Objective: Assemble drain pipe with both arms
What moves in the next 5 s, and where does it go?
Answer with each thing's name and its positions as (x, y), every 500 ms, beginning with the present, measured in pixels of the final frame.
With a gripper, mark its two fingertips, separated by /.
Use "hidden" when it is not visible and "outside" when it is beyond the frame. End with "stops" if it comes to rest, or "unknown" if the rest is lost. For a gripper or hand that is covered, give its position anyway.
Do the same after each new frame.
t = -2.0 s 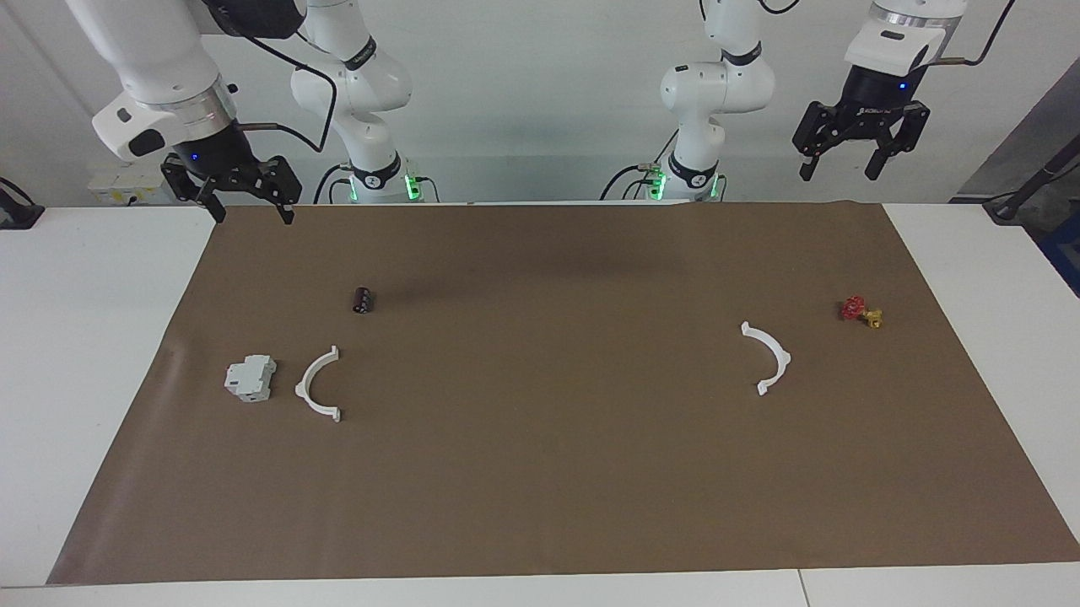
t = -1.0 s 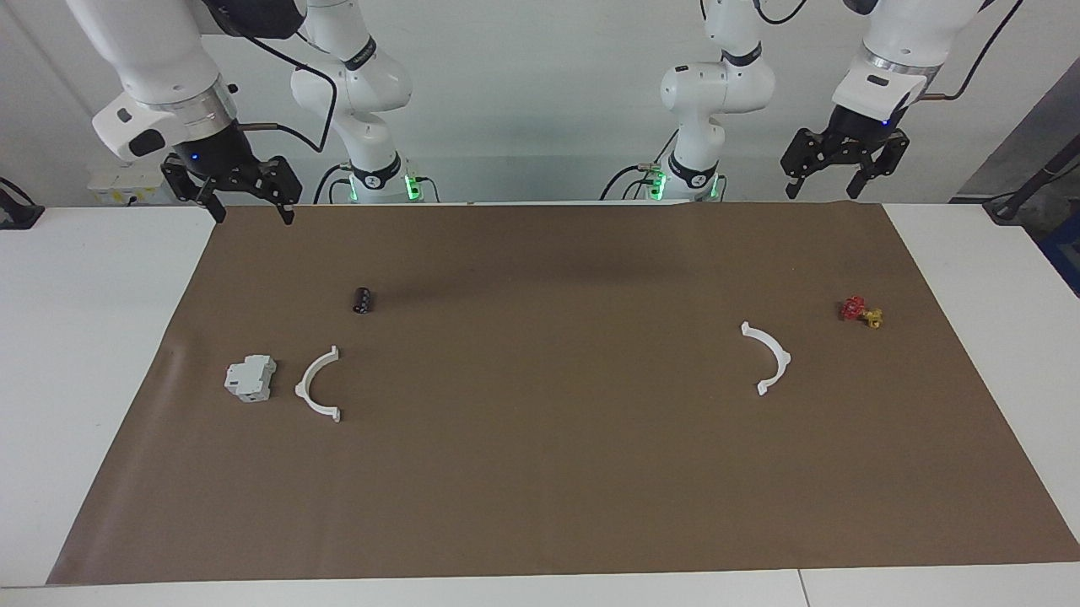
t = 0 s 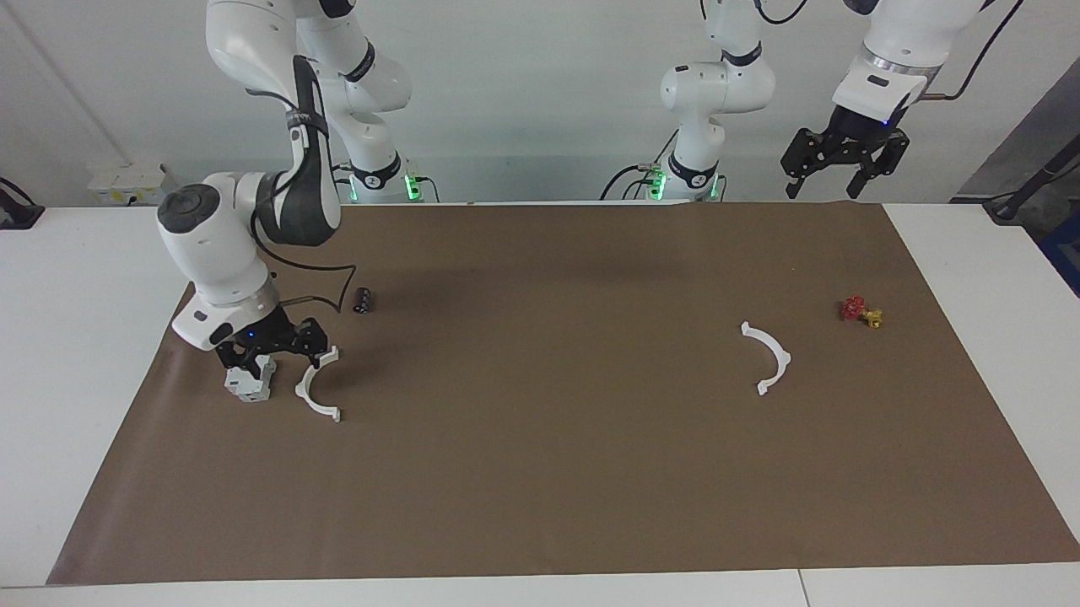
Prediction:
white half-ring pipe clamp: (316, 383) (316, 383) (316, 383) (335, 376) (413, 358) (498, 344) (535, 346) (545, 351) stops
robot's left gripper: (796, 194)/(852, 192) (795, 194)/(852, 192) (795, 194)/(852, 192) (795, 194)/(852, 193) (795, 194)/(852, 193) (795, 194)/(852, 193) (795, 194)/(852, 193) (795, 194)/(852, 193) (795, 194)/(852, 193) (791, 210)/(846, 209) (779, 269)/(830, 265)
robot's right gripper: (259, 373)/(313, 364) (279, 392)/(327, 377) (288, 390)/(312, 382) (309, 388)/(320, 386) (385, 365)/(396, 363) (489, 340)/(499, 340) (516, 347)/(526, 347) (525, 352)/(534, 352) (522, 354)/(542, 353) (460, 344)/(509, 348) (303, 297)/(358, 303)

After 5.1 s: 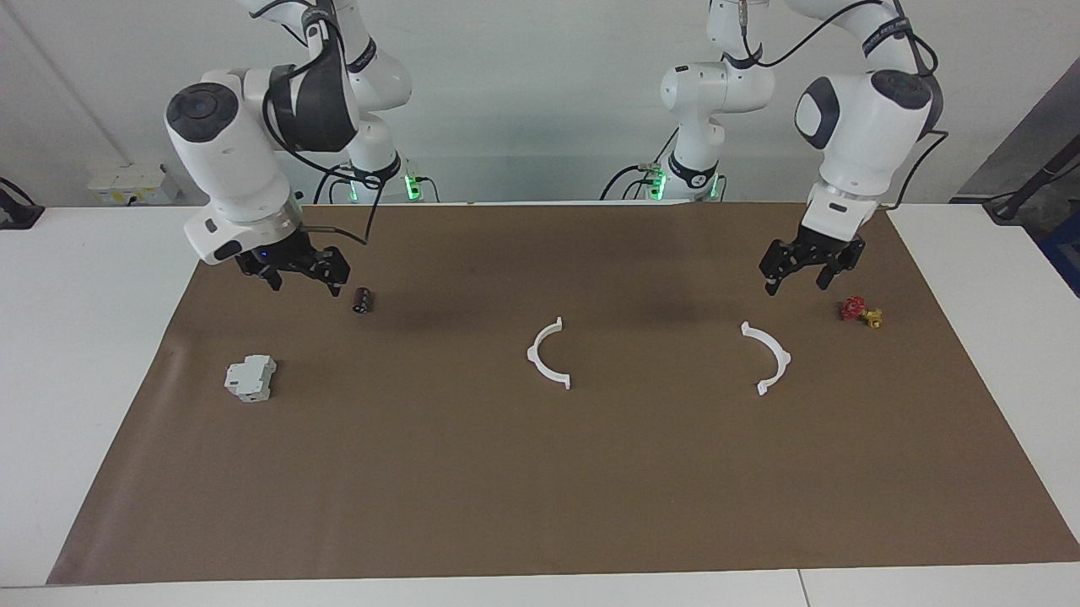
white half-ring pipe clamp: (769, 357) (769, 357) (769, 357) (769, 357) (767, 356) (763, 354) (755, 358) (693, 353) (660, 356) (635, 361) (612, 363)
robot's left gripper: (775, 291)/(822, 285) (775, 334)/(813, 321) (760, 337)/(791, 320) (756, 342)/(786, 324) (755, 344)/(784, 327) (765, 342)/(771, 338) (763, 342)/(765, 341) (694, 338)/(696, 336) (640, 325)/(642, 323) (621, 346)/(623, 344) (611, 344)/(613, 342)
robot's right gripper: (280, 286)/(335, 292) (219, 245)/(279, 248) (207, 215)/(272, 217) (216, 220)/(280, 221) (218, 221)/(282, 222) (219, 221)/(282, 222) (219, 221)/(282, 222) (218, 221)/(282, 222) (213, 221)/(276, 222) stops

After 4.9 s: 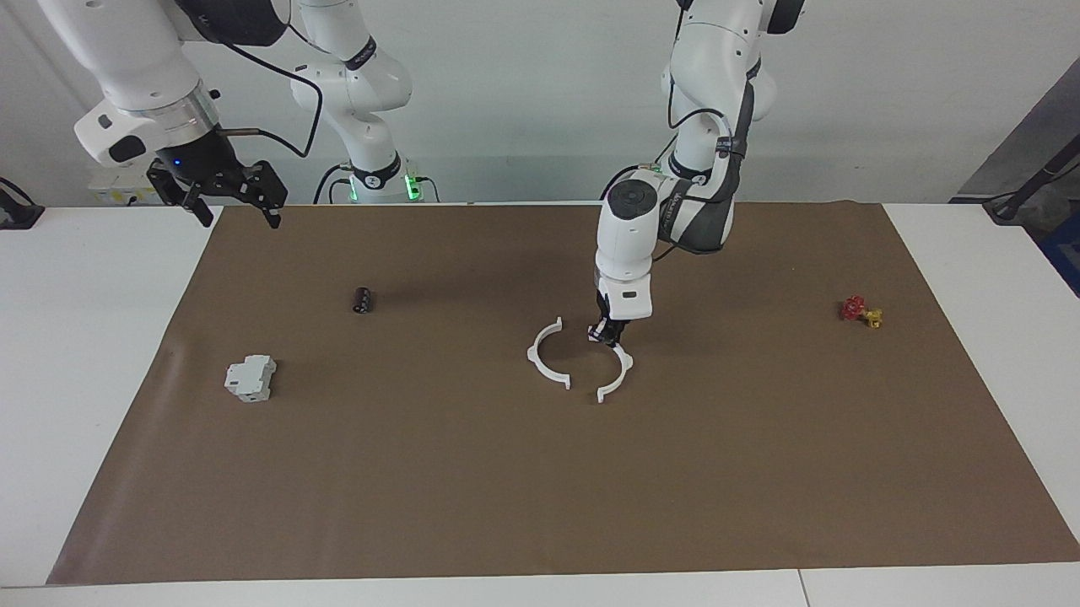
white half-ring pipe clamp: (614, 364) (602, 356) (593, 352) (590, 352) stops
robot's left gripper: (612, 345)/(614, 343) (602, 337)/(603, 335) (594, 332)/(595, 330) (589, 333)/(591, 331) (588, 334)/(589, 332) (585, 333)/(587, 331) (585, 333)/(587, 331) (584, 332)/(586, 330) (583, 332)/(585, 330) (575, 339)/(592, 322) (573, 341)/(599, 313)

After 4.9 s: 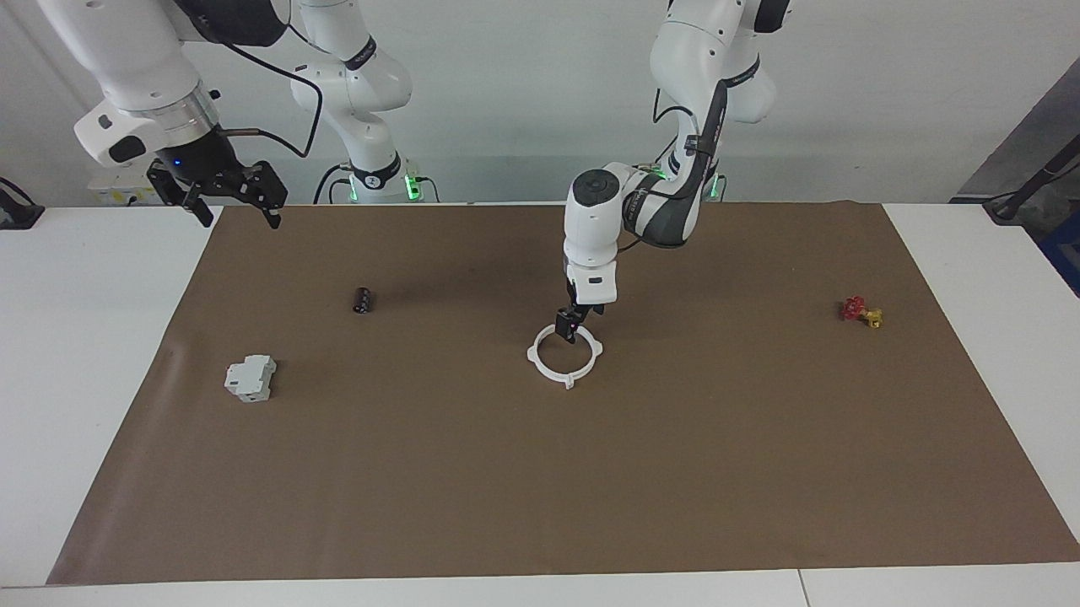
robot's left gripper: (571, 341)/(597, 314) (606, 326)/(638, 299) (718, 282)/(762, 263) (805, 255)/(856, 246) (815, 247)/(867, 241) (828, 242)/(881, 239) (824, 240)/(878, 239) (843, 213)/(900, 213) (821, 219)/(878, 218) (823, 228)/(880, 227) (831, 231)/(888, 231)

